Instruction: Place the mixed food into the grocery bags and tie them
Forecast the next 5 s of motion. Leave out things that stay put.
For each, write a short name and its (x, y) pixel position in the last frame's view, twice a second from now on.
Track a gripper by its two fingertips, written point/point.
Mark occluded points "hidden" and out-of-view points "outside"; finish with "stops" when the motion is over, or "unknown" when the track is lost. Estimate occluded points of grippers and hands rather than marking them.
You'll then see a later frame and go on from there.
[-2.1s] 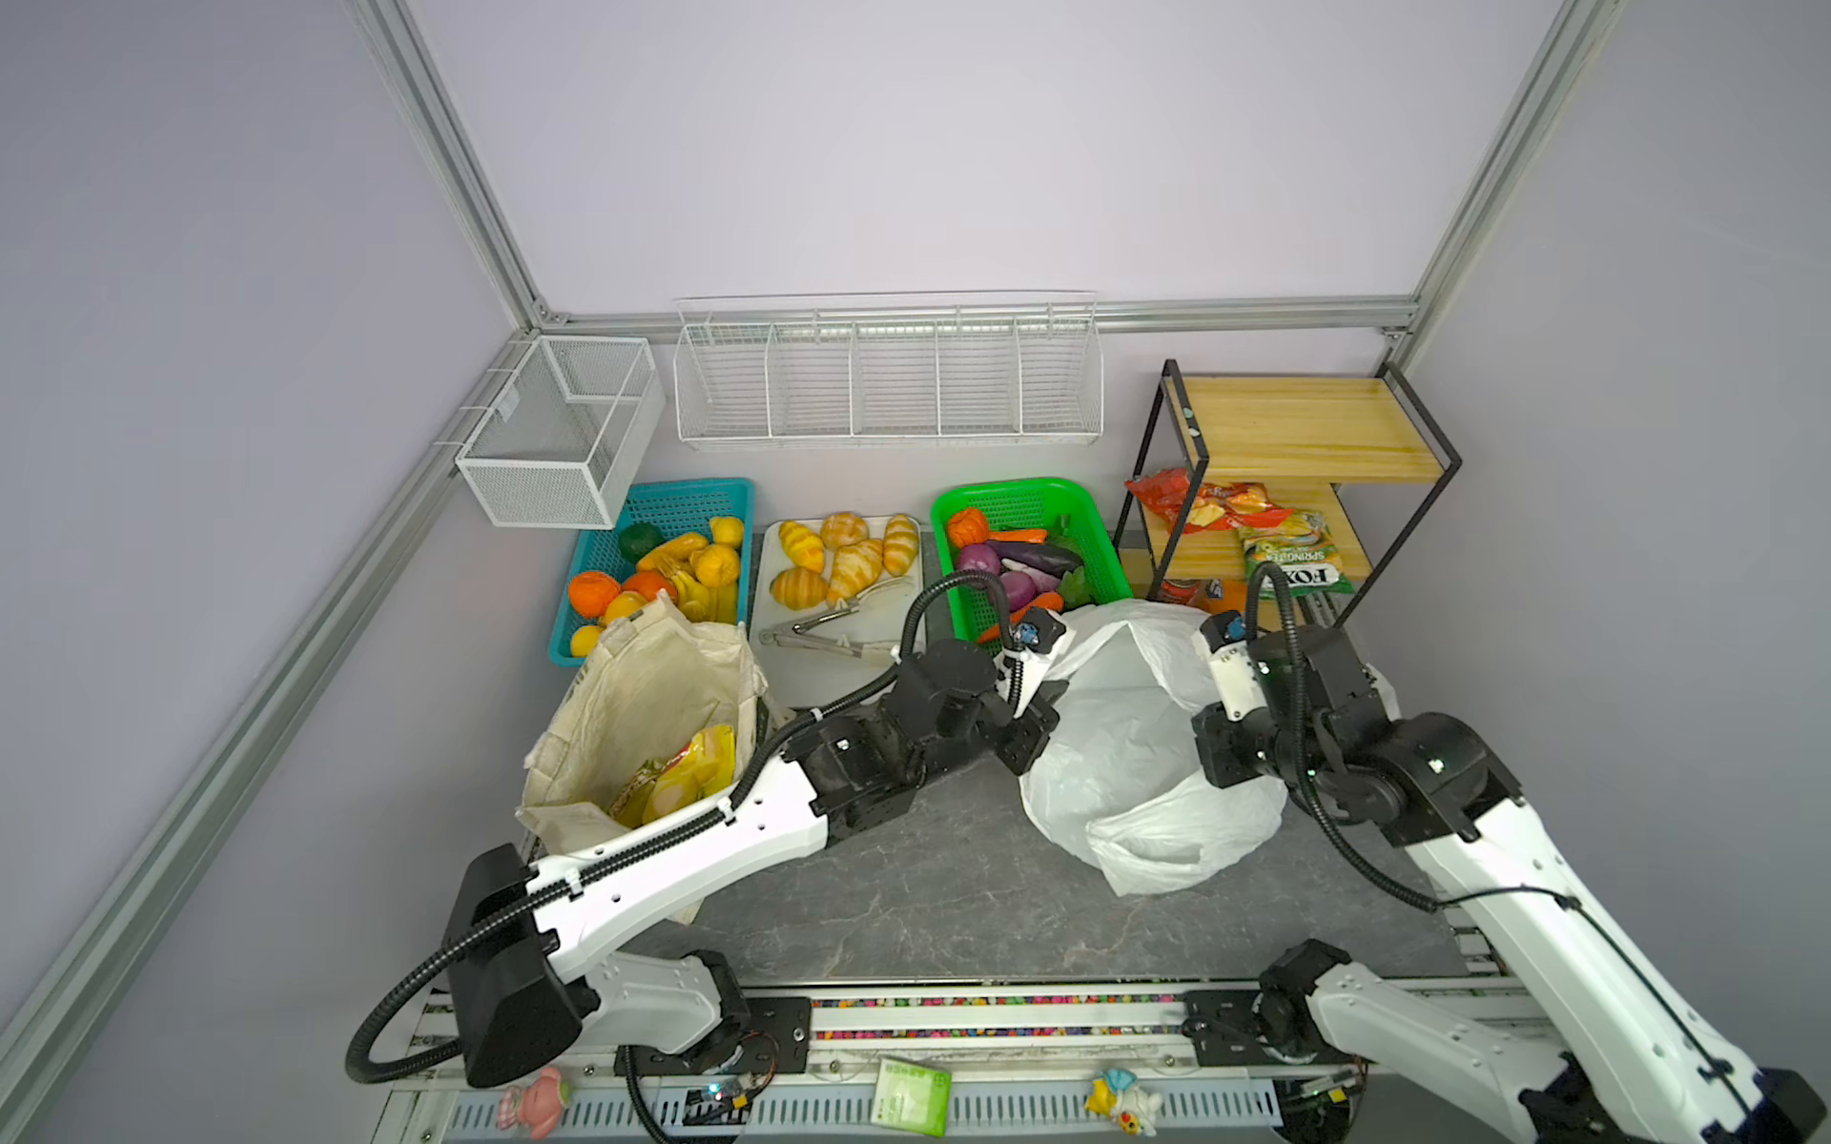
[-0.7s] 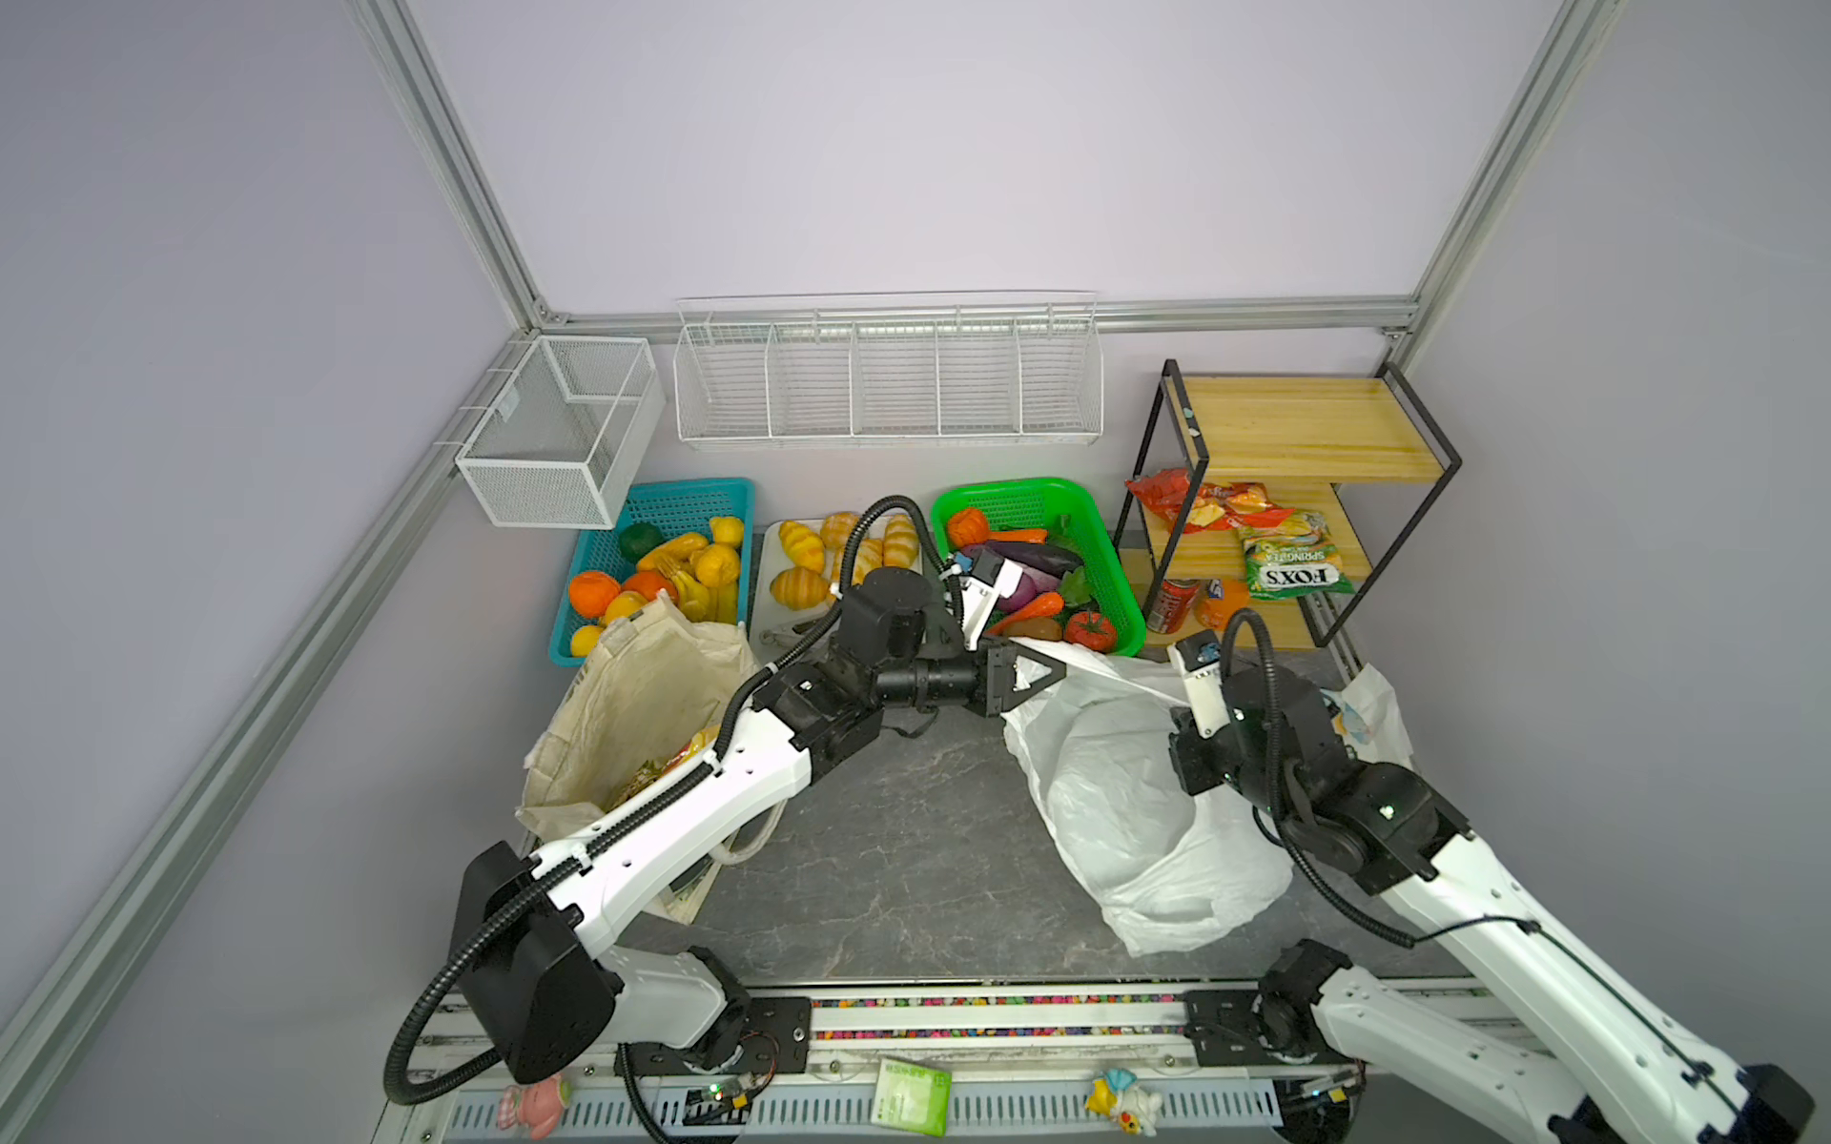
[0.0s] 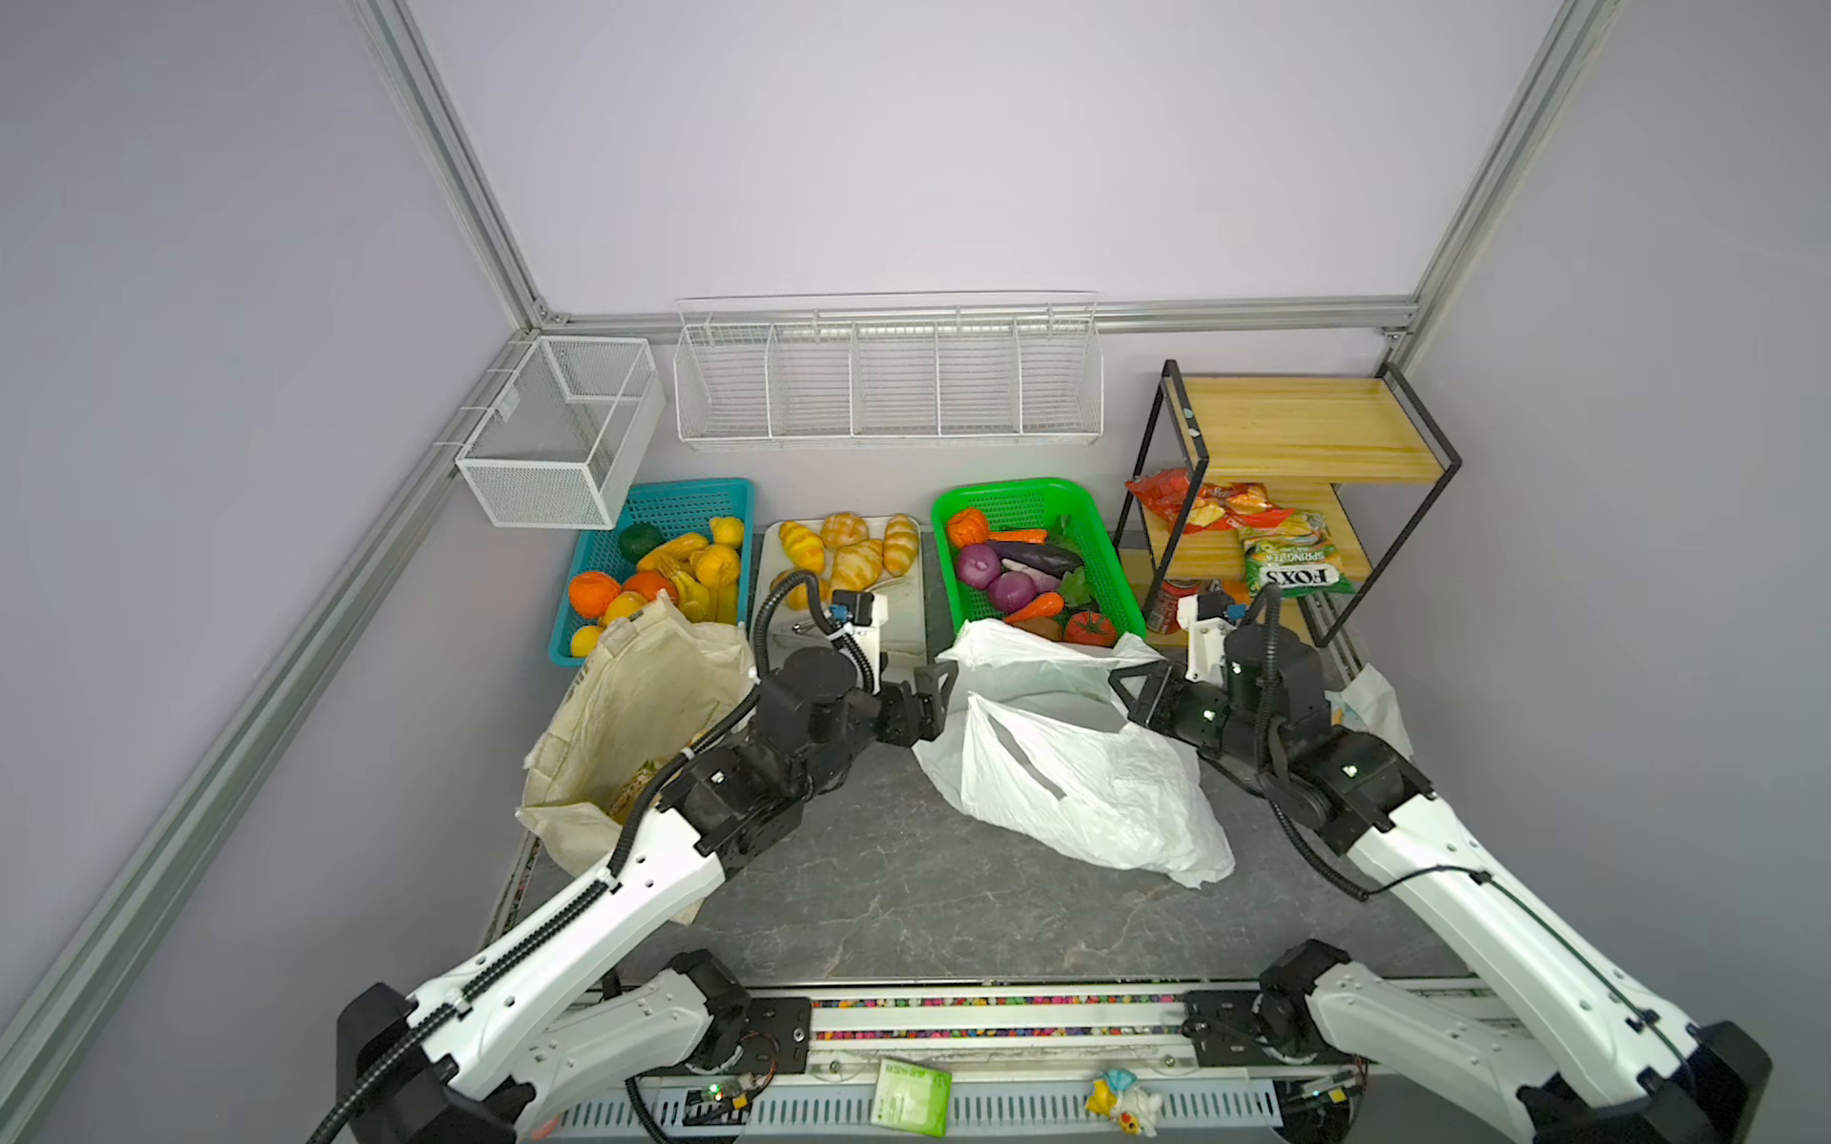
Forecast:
white plastic bag: (1070, 749) (1084, 761) (1090, 757) (1090, 755) (1017, 702) (921, 707) (929, 730) (947, 714) (948, 713) (923, 713) (901, 704)
robot's left gripper: (886, 656)/(951, 666) (889, 724)/(943, 721) (889, 753)/(938, 751) (949, 759)/(962, 758) (915, 637)/(917, 637) (827, 646)/(829, 647) (867, 685)/(869, 686) (882, 655)/(889, 659) (870, 656)/(885, 659) (823, 642)/(826, 642) (811, 617)/(813, 616)
robot's right gripper: (1110, 676)/(1112, 676) (1112, 671)/(1113, 671) (1119, 665)/(1121, 665) (1118, 666)/(1120, 666) (1101, 627)/(1102, 627) (963, 680)/(965, 679) (975, 716)/(1006, 696) (994, 648)/(997, 646) (1004, 638)/(1006, 638) (1020, 645)/(1023, 644) (973, 645)/(1009, 629)

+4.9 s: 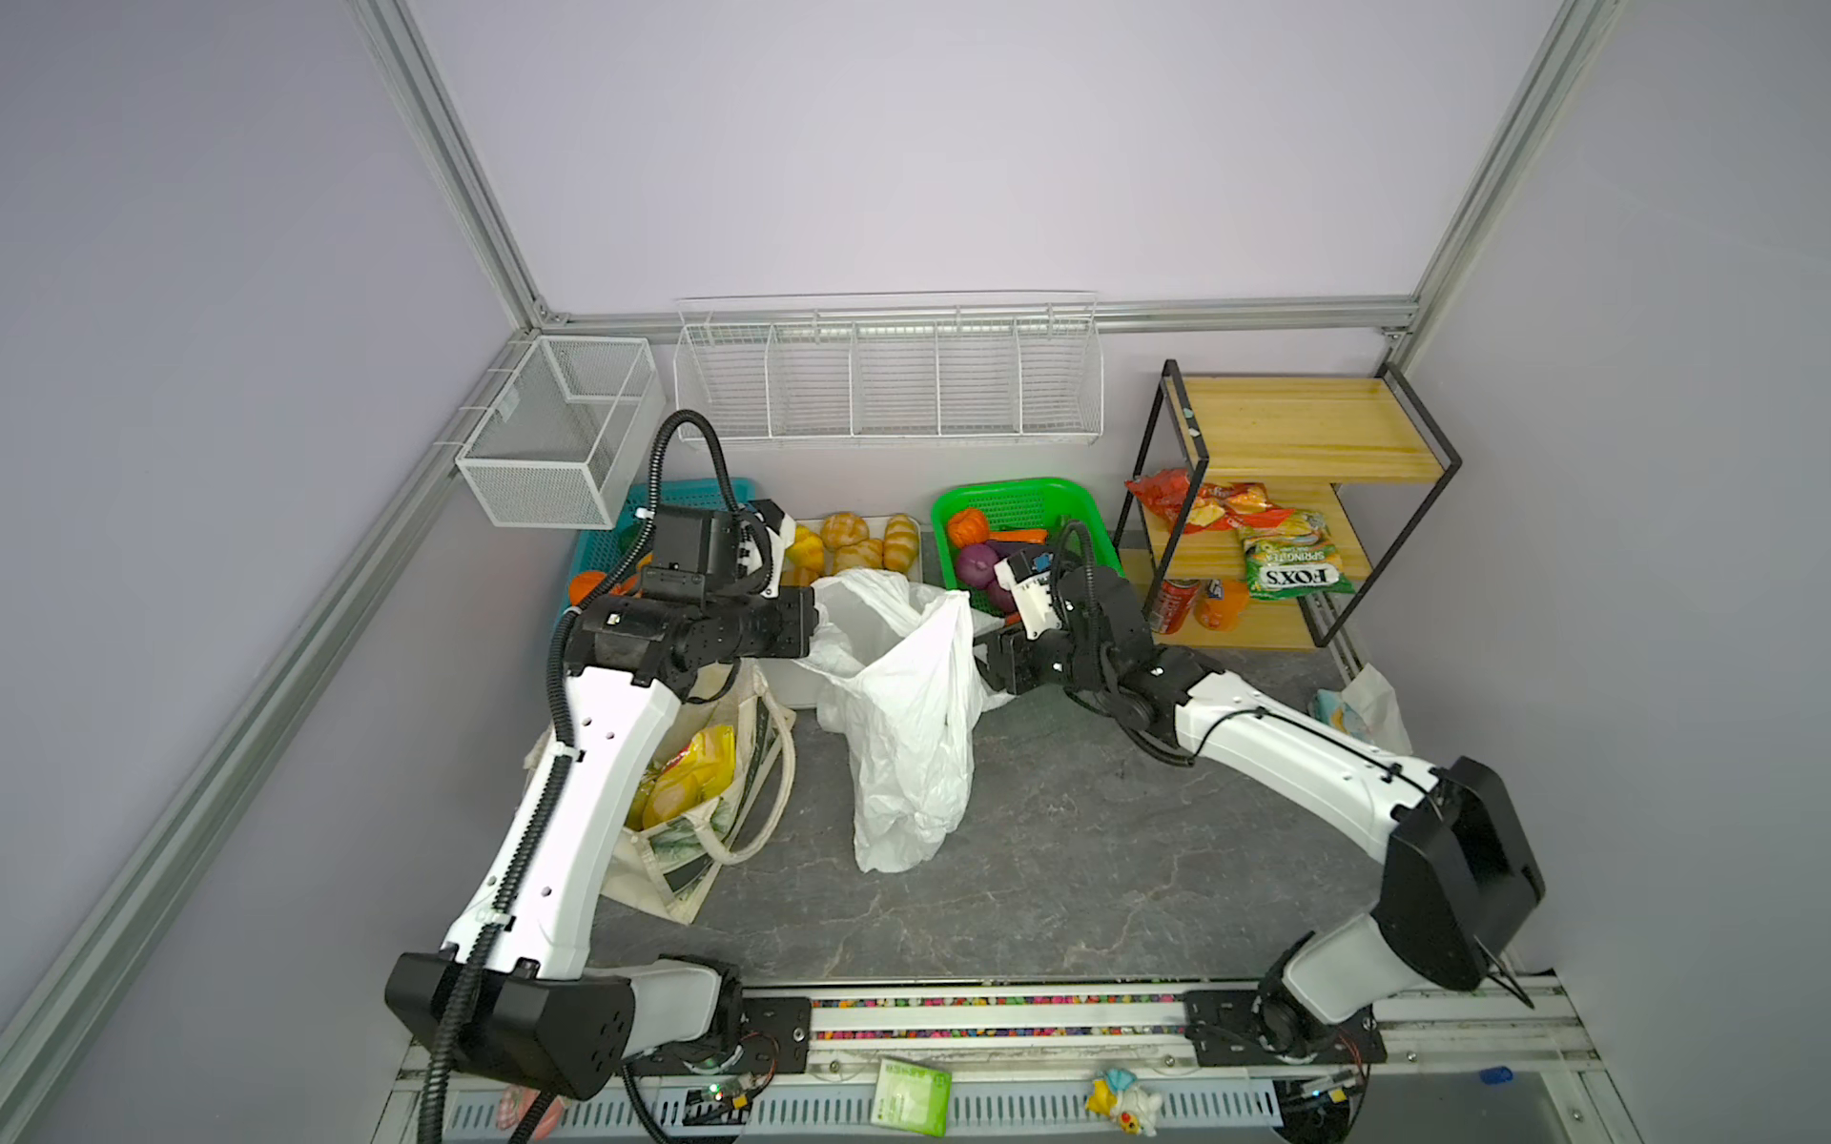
green plastic basket: (1036, 575) (1036, 575) (1036, 580) (1038, 595) (1045, 618) stops
purple onion: hidden (1013, 589) (1013, 593) (1017, 604) (1023, 623) (1020, 619) (1019, 618) (1019, 618) (1018, 614) (998, 632) hidden
orange carrot with green leaves: (1024, 615) (1024, 615) (1026, 618) (1032, 630) (1041, 649) (1041, 649) (1041, 649) (1041, 649) hidden hidden hidden
brown potato: hidden (1033, 638) hidden hidden (1044, 681) (1044, 681) (1044, 681) (1044, 681) (1044, 681) (1044, 681) hidden
red tomato: hidden (1090, 632) hidden hidden hidden (1102, 681) (1102, 681) (1102, 681) (1102, 681) (1102, 681) hidden
robot's right gripper: (961, 648)/(991, 636) (1036, 644)/(1092, 613) (1010, 659)/(1061, 638) (1006, 688)/(1052, 672) (1028, 660)/(1077, 650) (1003, 635)/(1054, 618) (988, 645)/(1036, 622) (996, 636)/(1037, 615) (1042, 628)/(1086, 602) (955, 684)/(983, 651) (948, 710)/(982, 677)

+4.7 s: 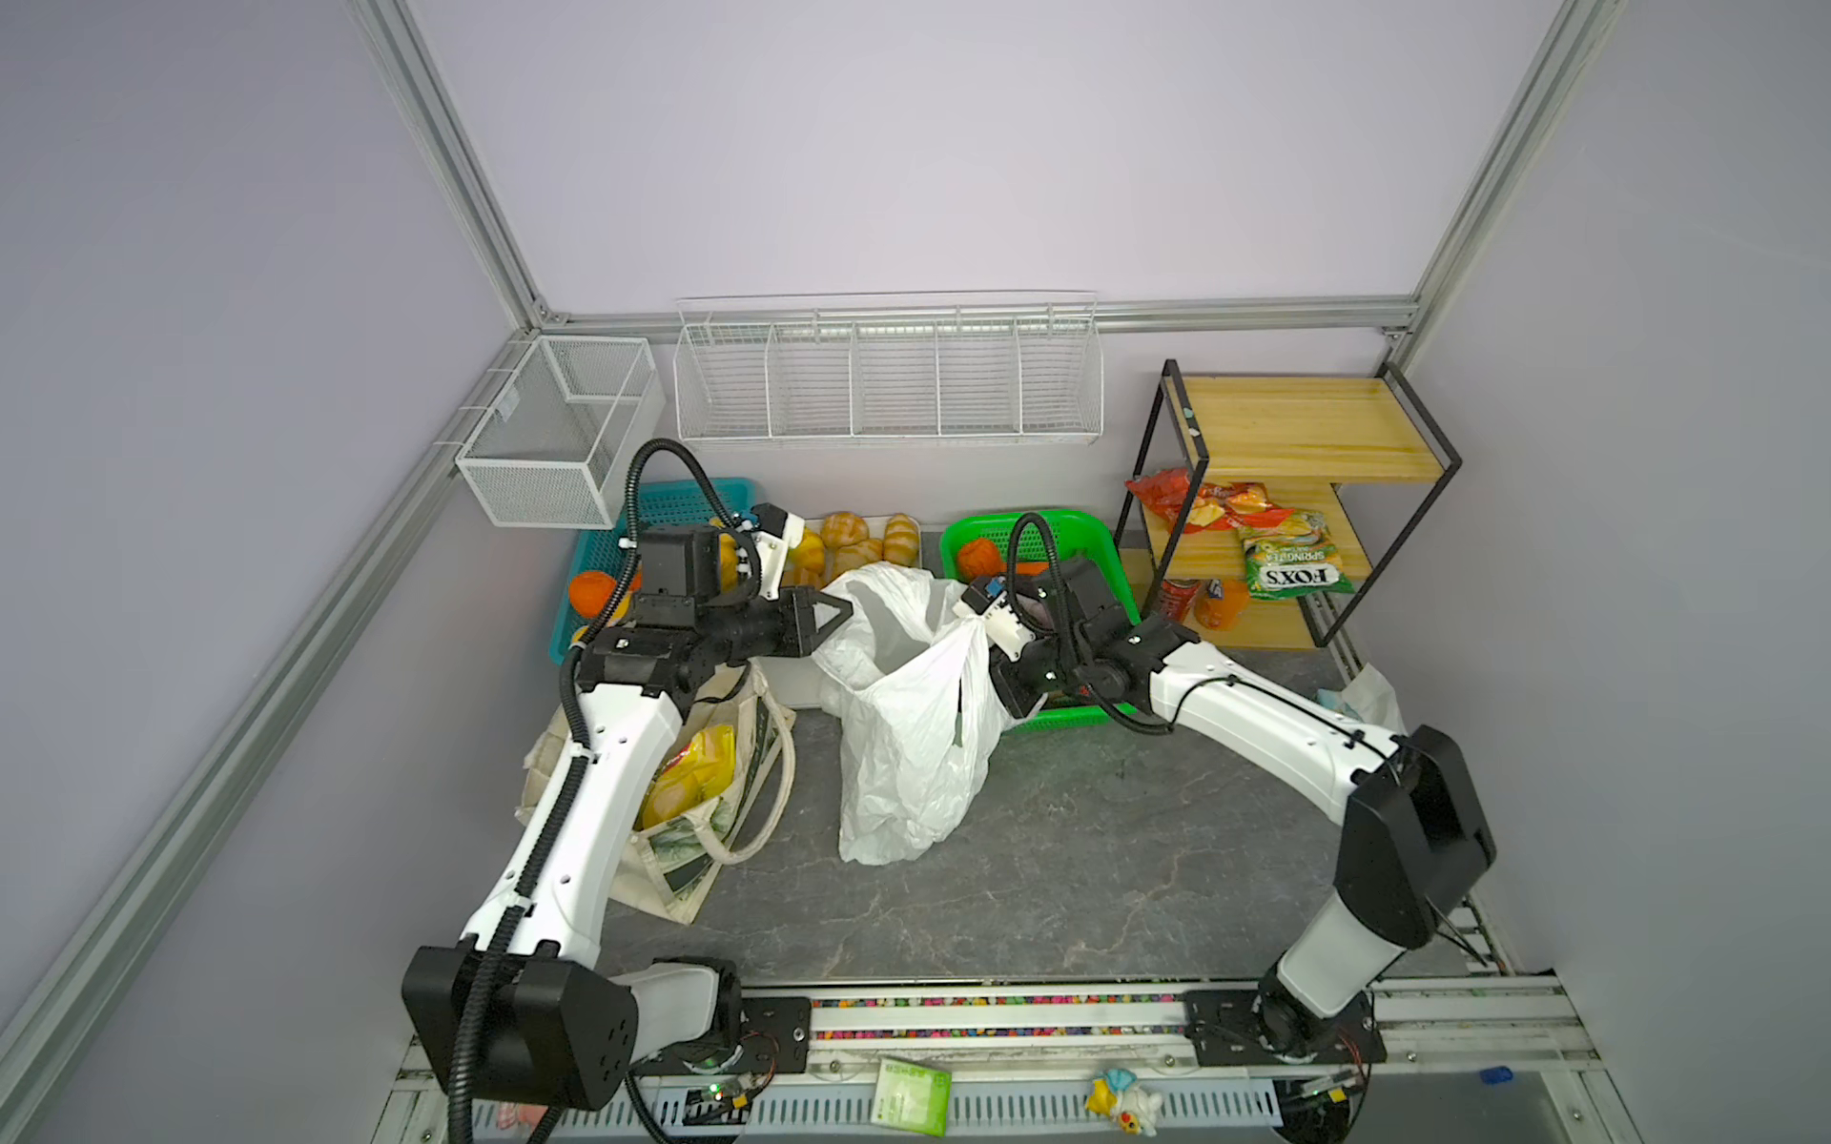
orange carrot with green leaves: hidden hidden hidden (1041, 646) (1041, 646) (1041, 646) (1041, 646) (1041, 646) (1040, 640) (1033, 609) (1090, 586)
robot's left gripper: (848, 609)/(849, 609) (848, 608)/(849, 608) (828, 604)/(829, 604) (798, 598)/(800, 598) stops
robot's right gripper: (947, 700)/(977, 668) (951, 710)/(989, 673) (980, 687)/(1013, 651) (1039, 629)/(1081, 613) (1059, 650)/(1099, 648) (1059, 634)/(1096, 636) (1034, 644)/(1071, 646) (1016, 644)/(1060, 648) (1014, 630)/(1044, 636) (1025, 584)/(1043, 589) (1084, 557)/(1102, 554)

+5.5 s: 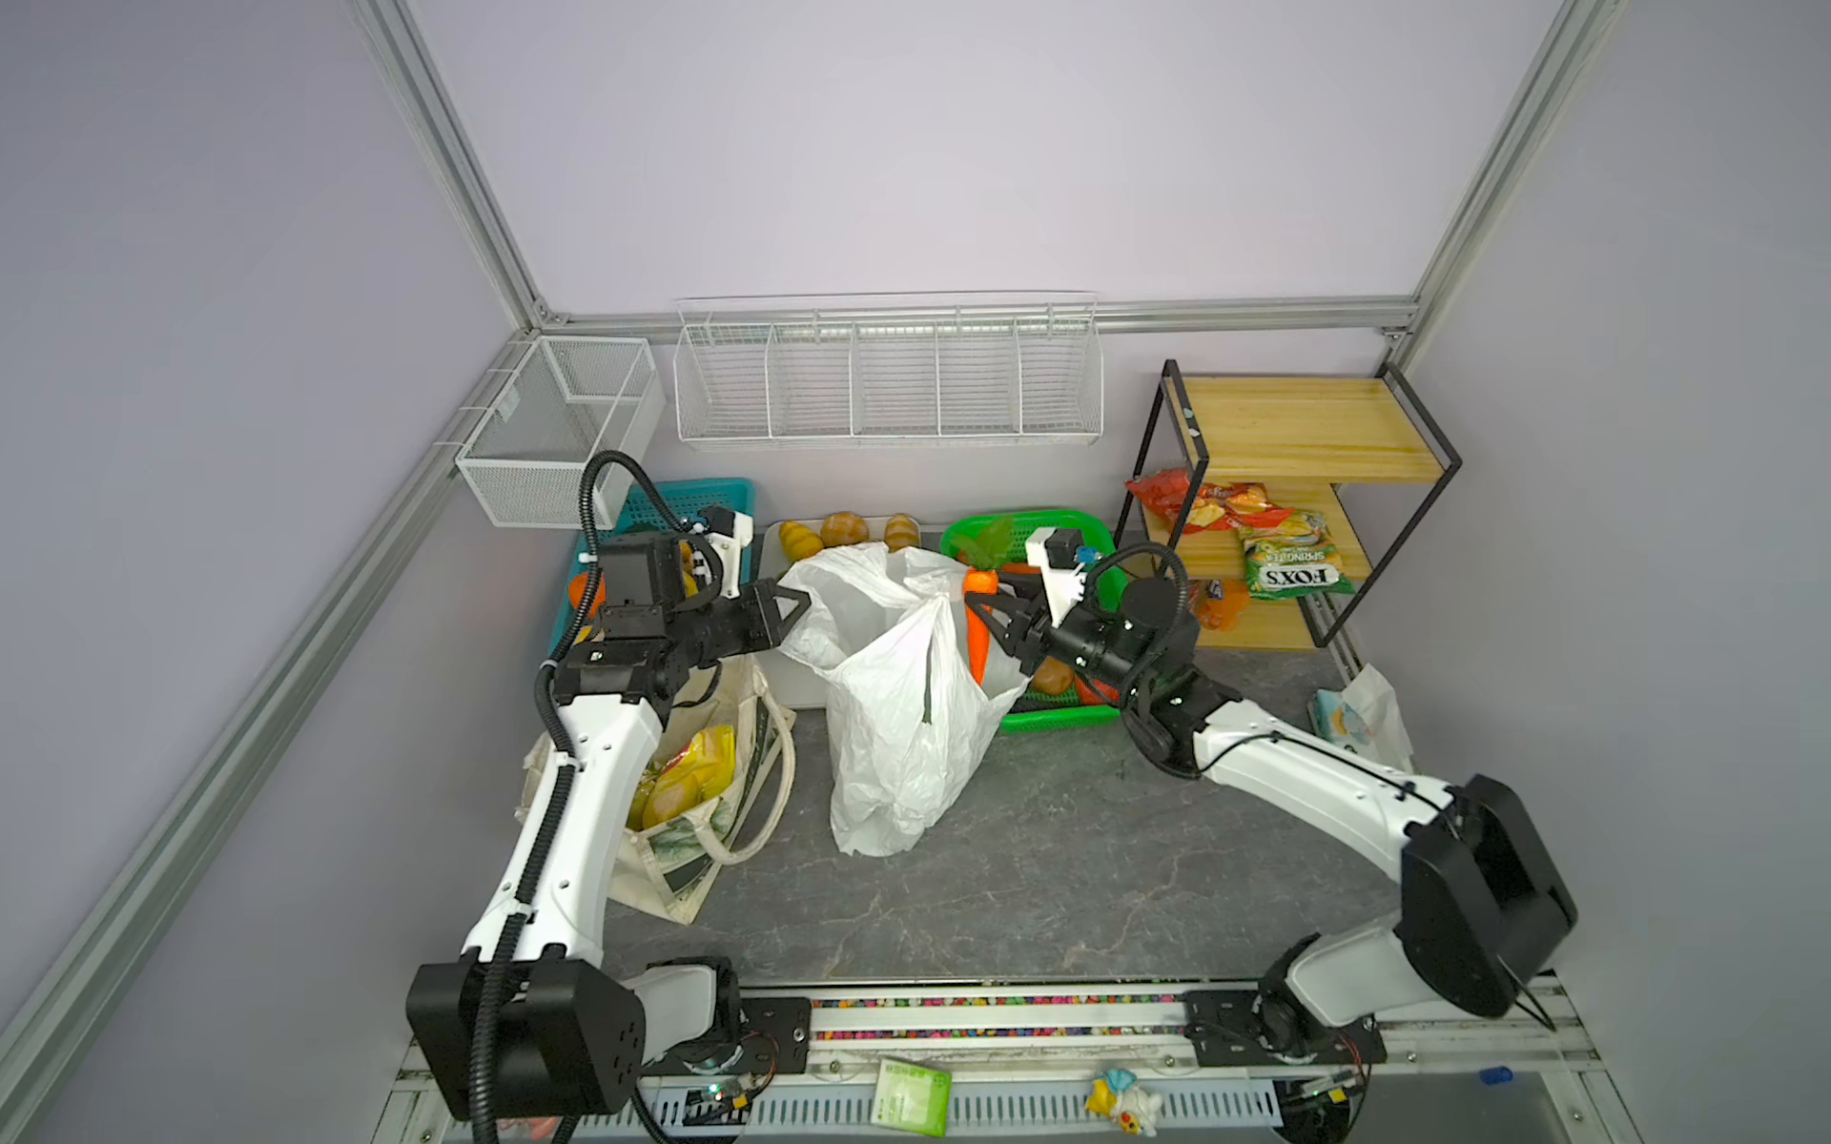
orange carrot with green leaves: (978, 615) (964, 635) hidden (984, 715) (984, 715) (984, 715) (984, 715) (984, 715) (984, 715) hidden hidden
brown potato: (1047, 669) hidden hidden (1050, 669) (1050, 669) (1050, 669) (1052, 669) (1064, 598) (998, 635) (947, 695) hidden
robot's right gripper: (967, 595)/(980, 581) (935, 665)/(949, 640) (956, 668)/(983, 627) (1054, 629)/(1101, 599) (1025, 656)/(1078, 633) (1020, 678)/(1062, 648) (1021, 678)/(1052, 655) (1047, 612)/(1078, 595) (981, 659)/(999, 624) (939, 710)/(954, 677) (949, 710)/(970, 667)

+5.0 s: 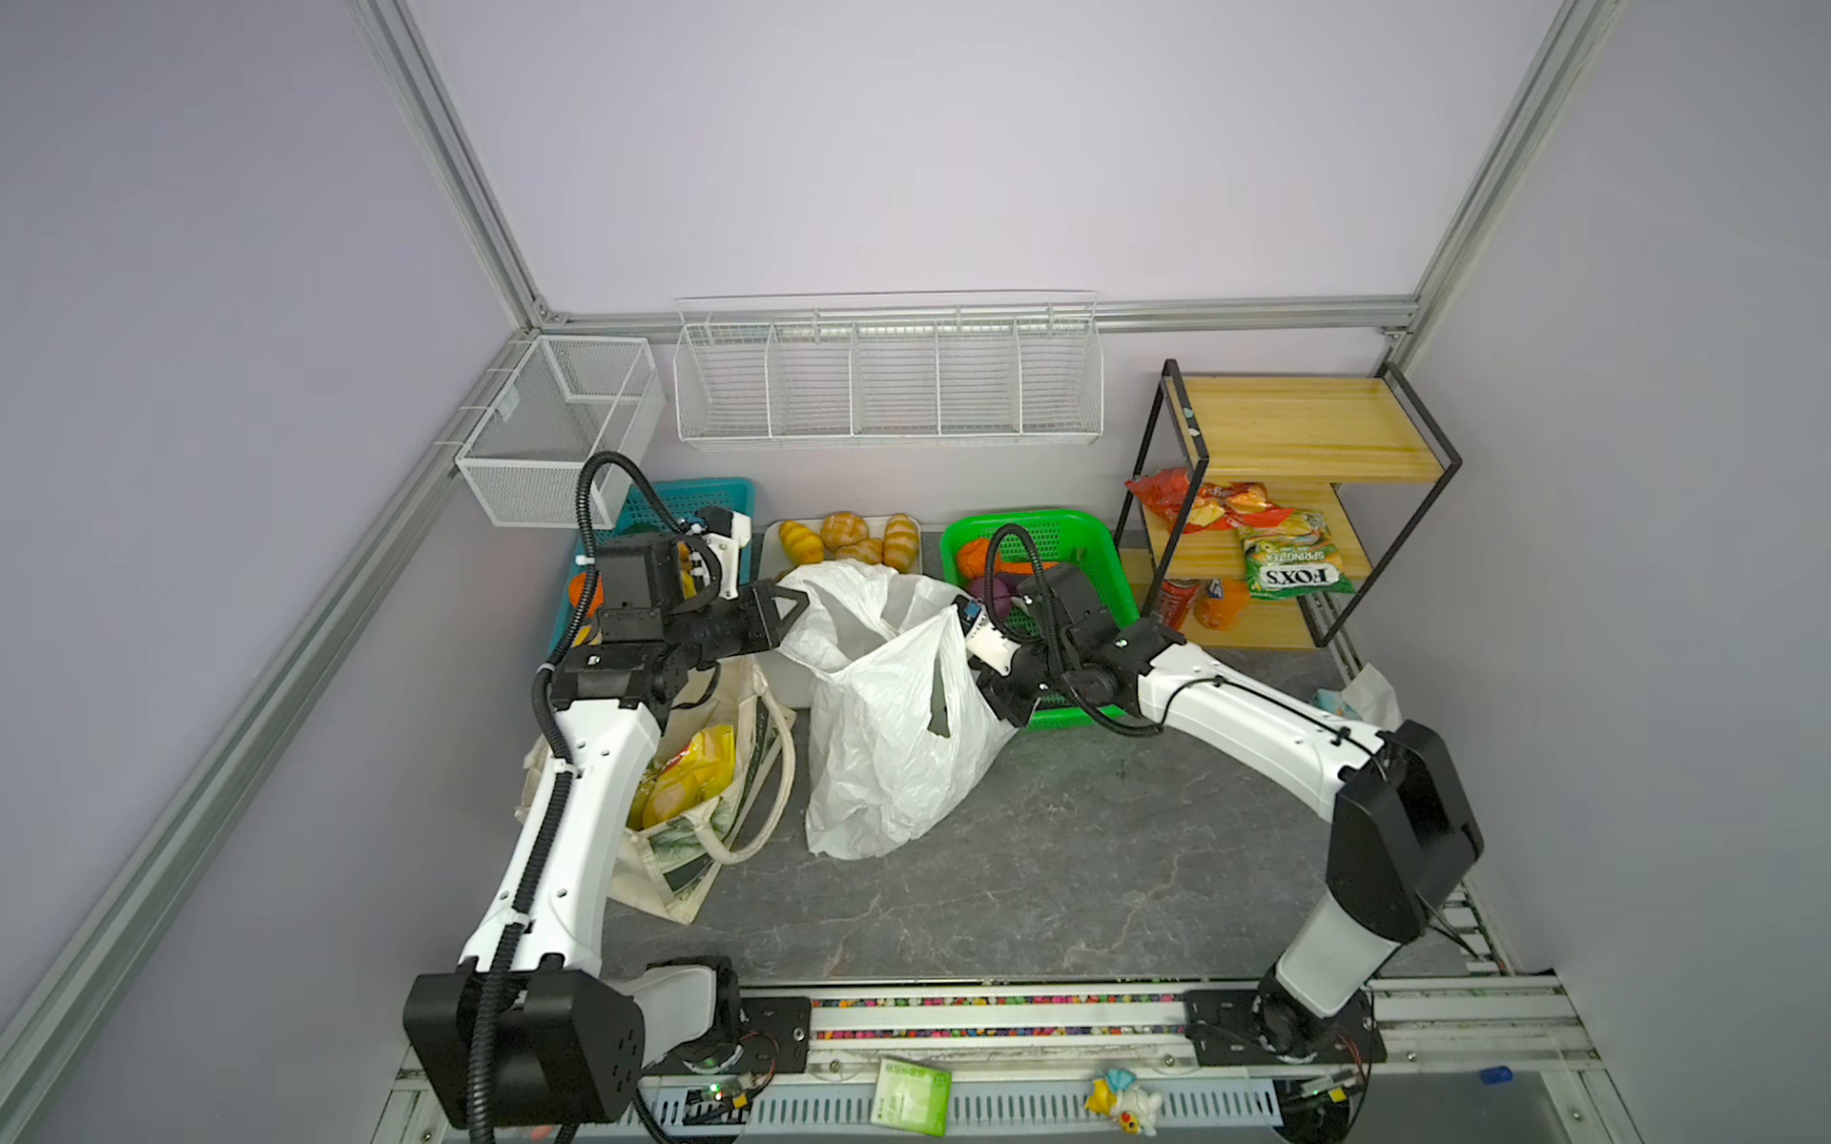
red tomato: hidden (1102, 681) (1102, 681) (1102, 681) (1102, 681) (1102, 681) (1087, 678) (1056, 638) (970, 669) (961, 675) hidden
robot's right gripper: (949, 710)/(970, 667) (997, 660)/(1018, 616) (1077, 634)/(1130, 615) (1067, 665)/(1121, 644) (1068, 684)/(1120, 659) (1069, 693)/(1119, 665) (1059, 683)/(1099, 663) (1031, 660)/(1065, 628) (939, 705)/(966, 670) (943, 704)/(979, 665) (970, 692)/(1002, 643)

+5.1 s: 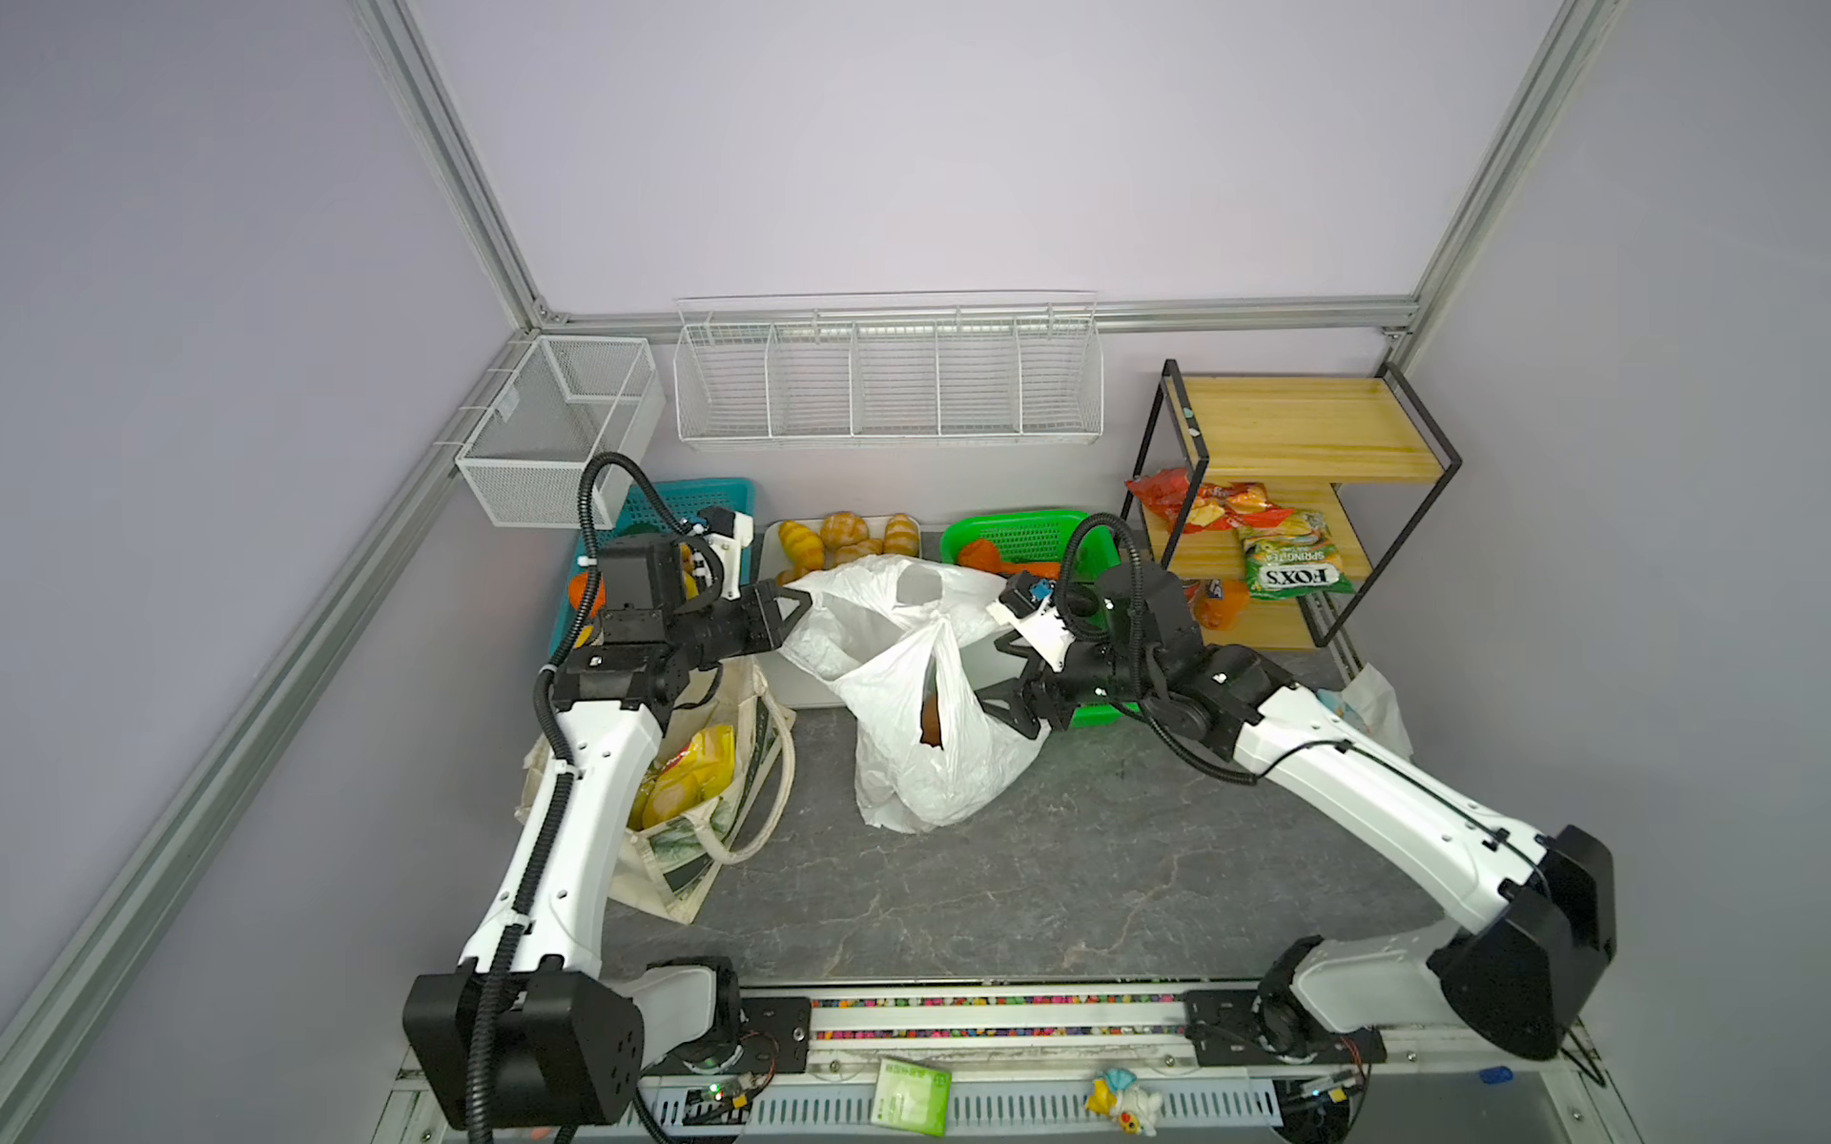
robot's left gripper: (807, 600)/(808, 600) (807, 600)/(808, 600) (806, 599)/(808, 598) (782, 592)/(783, 591) (790, 593)/(791, 592) (793, 593)/(794, 593) (790, 593)/(804, 589) (796, 586)/(853, 601) (977, 642)/(1041, 691) (987, 648)/(989, 649) (850, 596)/(853, 596)
robot's right gripper: (969, 698)/(996, 648) (974, 744)/(973, 686) (976, 731)/(967, 680) (994, 743)/(993, 690) (992, 708)/(1013, 637) (923, 659)/(951, 593) (949, 572)/(951, 570) (1003, 572)/(1004, 572) (1018, 576)/(1020, 576) (1027, 581)/(1028, 581) (1044, 596)/(1046, 595)

